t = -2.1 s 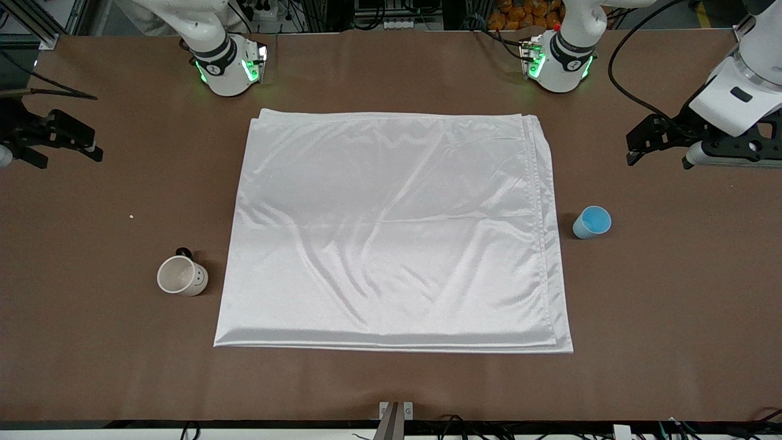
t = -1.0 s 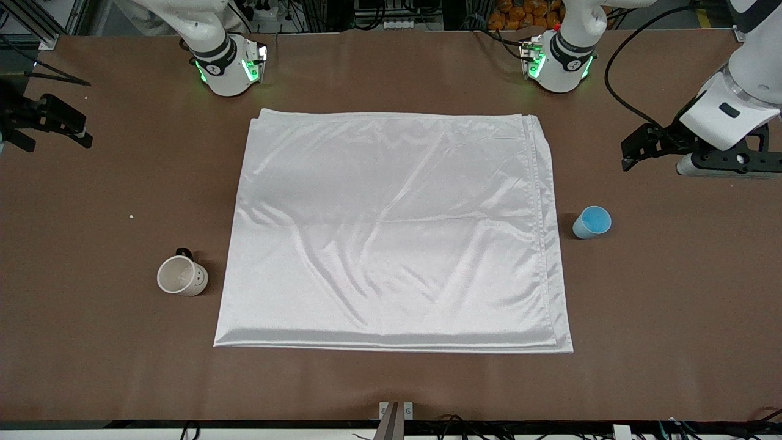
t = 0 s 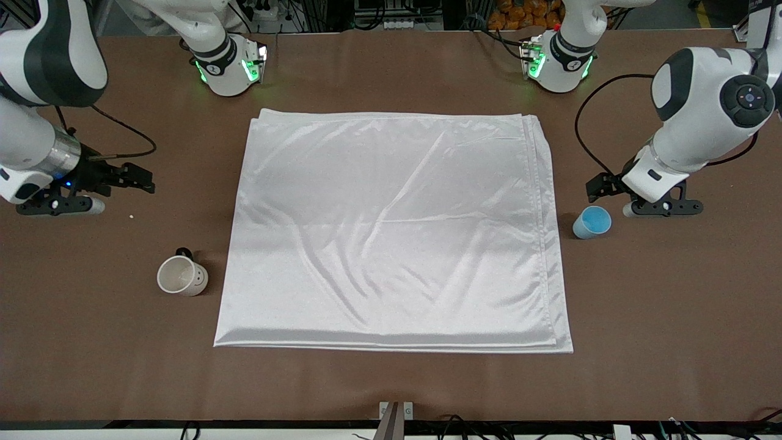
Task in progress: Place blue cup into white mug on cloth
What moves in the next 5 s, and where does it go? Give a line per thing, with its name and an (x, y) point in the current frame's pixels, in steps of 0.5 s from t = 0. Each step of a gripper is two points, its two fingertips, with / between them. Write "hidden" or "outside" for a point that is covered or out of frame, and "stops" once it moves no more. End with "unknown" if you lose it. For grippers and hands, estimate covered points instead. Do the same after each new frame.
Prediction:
white mug: (183, 275) (183, 275) (183, 275) (183, 275) (183, 275) (179, 277) (195, 277) (248, 270) (323, 249) (363, 240) (384, 232)
blue cup: (591, 222) (591, 222) (591, 222) (591, 222) (591, 223) (592, 225) (601, 230) (618, 240) (644, 230) (661, 219) (662, 217)
robot's left gripper: (591, 200)/(630, 200) (579, 209)/(614, 208) (568, 222)/(601, 221) (562, 224)/(594, 222) (563, 227)/(587, 226) (577, 229)/(578, 229) (582, 235)/(584, 235) (604, 243)/(606, 242) (633, 231)/(635, 231) (646, 220)/(649, 219) (646, 215)/(648, 216)
robot's right gripper: (111, 192)/(152, 189) (146, 223)/(180, 221) (160, 237)/(193, 235) (168, 248)/(200, 246) (171, 255)/(194, 253) (177, 259)/(184, 259) (175, 257)/(182, 256) (246, 246)/(253, 245) (324, 224)/(331, 223) (365, 216)/(372, 216) (382, 209)/(388, 209)

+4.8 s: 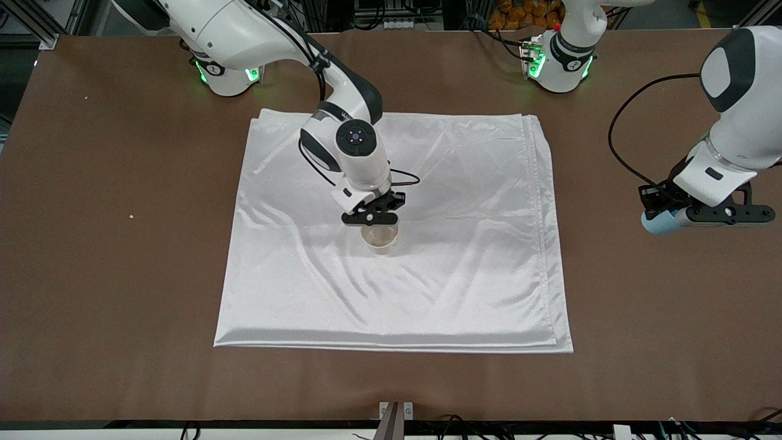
blue cup: (665, 216) (654, 218) (628, 219) (545, 214) (473, 219) (431, 222) (398, 227) (392, 232) stops
robot's left gripper: (648, 217)/(650, 217) (640, 217)/(643, 217) (613, 216)/(615, 216) (535, 215)/(537, 215) (452, 218)/(454, 218) (403, 218)/(405, 218) (385, 226)/(387, 226) (382, 233)/(383, 233) (369, 232)/(391, 233) (388, 221)/(423, 220) (439, 207)/(481, 207)
robot's right gripper: (378, 211)/(385, 212) (389, 207)/(396, 207) (374, 214)/(398, 216) (329, 202)/(367, 209) (246, 202)/(290, 205) (166, 204)/(214, 204) (85, 195)/(137, 194) (62, 190)/(114, 189) (53, 193)/(105, 191) (47, 186)/(100, 184) (48, 186)/(99, 182)

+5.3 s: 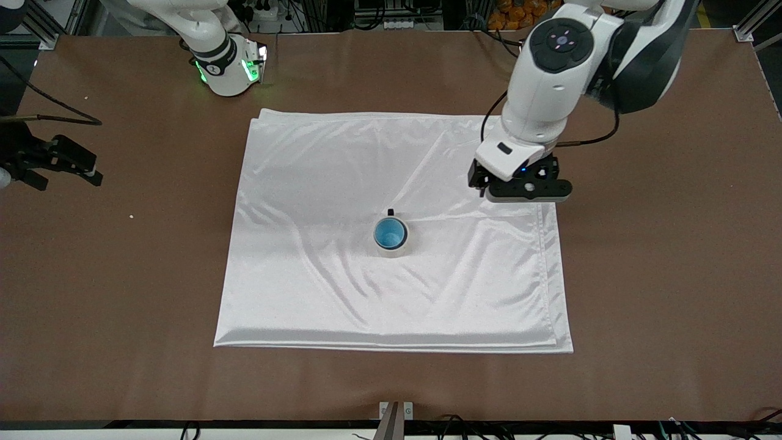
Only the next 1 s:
robot's left gripper: (482, 194)/(527, 193) (548, 186)/(596, 187) (592, 181)/(641, 182)
robot's right gripper: (49, 186)/(99, 182) (50, 186)/(100, 181) (62, 176)/(111, 170)

